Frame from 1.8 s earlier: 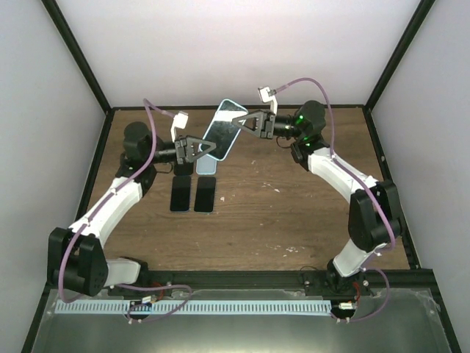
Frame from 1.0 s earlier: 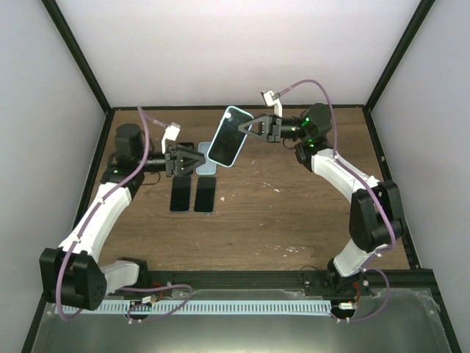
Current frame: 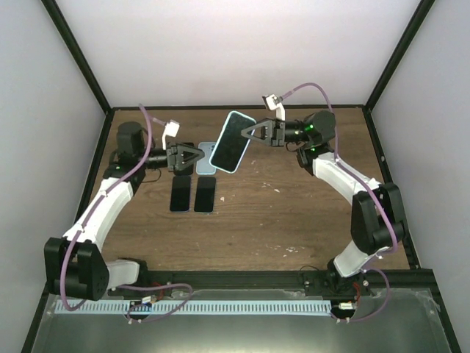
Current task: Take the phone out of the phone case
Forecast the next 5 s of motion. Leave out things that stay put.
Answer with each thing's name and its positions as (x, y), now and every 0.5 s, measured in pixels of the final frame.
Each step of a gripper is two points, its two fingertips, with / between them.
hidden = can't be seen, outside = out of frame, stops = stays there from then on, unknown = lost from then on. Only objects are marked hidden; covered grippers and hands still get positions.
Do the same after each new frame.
robot's left gripper: (203, 152)/(205, 154) (208, 159)/(208, 163) (213, 164)/(213, 169) (208, 158)/(209, 160) (209, 158)/(212, 160) (207, 158)/(210, 160) (204, 158)/(207, 161) (208, 162)/(210, 166) (213, 167)/(214, 171) (207, 162)/(207, 166) (211, 165)/(211, 168)

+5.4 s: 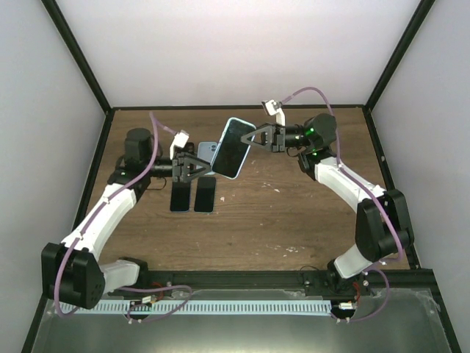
black smartphone: (234, 149) (228, 154) (223, 162) (208, 156) (200, 153) (197, 155) (197, 155) (201, 150) (207, 144) (223, 136) hidden
light blue phone case: (234, 149) (228, 154) (223, 162) (209, 157) (201, 156) (200, 156) (199, 156) (199, 155) (199, 153) (204, 153) (232, 156)
robot's left gripper: (211, 166)/(212, 168) (218, 169)/(218, 171) (221, 169)/(221, 169) (209, 165)/(209, 165) (201, 162)/(201, 161) (201, 162)/(201, 162) (201, 162)/(201, 161) (200, 161)/(201, 160) (200, 160)/(200, 160) (203, 160)/(204, 159) (231, 161)/(231, 160)
robot's right gripper: (241, 140)/(240, 139) (235, 145)/(235, 145) (229, 153)/(229, 153) (223, 145)/(223, 142) (205, 149)/(212, 137) (187, 167)/(195, 149) (193, 169)/(200, 151) (197, 161)/(200, 152) (201, 150)/(201, 149) (224, 134)/(225, 132) (250, 127)/(252, 125)

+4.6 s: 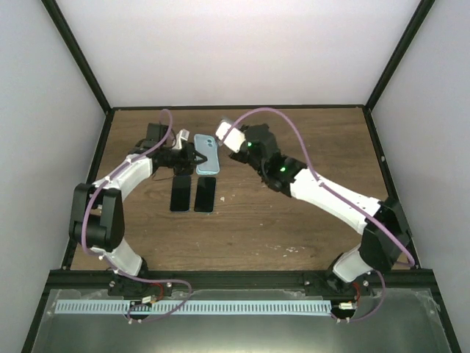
black smartphone: (229, 135) hidden hidden hidden (249, 133) (243, 139) (239, 145) (235, 155) (232, 166) (234, 185) (233, 204)
light blue phone case: (206, 153) (236, 156) (239, 155) (237, 160) stops
robot's left gripper: (206, 160)/(206, 160) (233, 162)/(234, 161) (237, 161)/(237, 161) (223, 162)/(243, 156) (202, 139)/(219, 128) (214, 142)/(221, 129) (229, 149)/(234, 141) (231, 149)/(232, 148) (227, 165)/(227, 165) (230, 182)/(231, 182) (229, 204)/(230, 203)
robot's right gripper: (231, 130)/(232, 129) (251, 128)/(252, 127) (250, 132)/(251, 130) (249, 133)/(250, 132) (251, 130)/(252, 129) (239, 145)/(239, 144) (232, 156)/(233, 155) (231, 162)/(231, 161) (227, 183)/(232, 163) (237, 200)/(246, 172) (239, 197)/(249, 167)

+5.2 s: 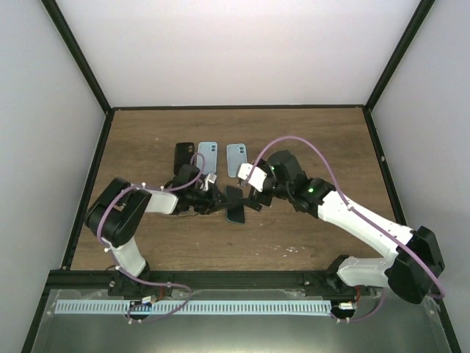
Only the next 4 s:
robot's left gripper: (232, 203)/(232, 203) (238, 198)/(240, 195) (225, 200)/(238, 190) (187, 159)/(202, 151) (130, 151)/(152, 146) (134, 165)/(157, 163) (140, 159)/(165, 160) stops
robot's right gripper: (238, 198)/(248, 169) (238, 196)/(249, 167) (243, 178)/(257, 152) (274, 140)/(295, 127) (295, 152)/(318, 146) (303, 166)/(328, 161) stops

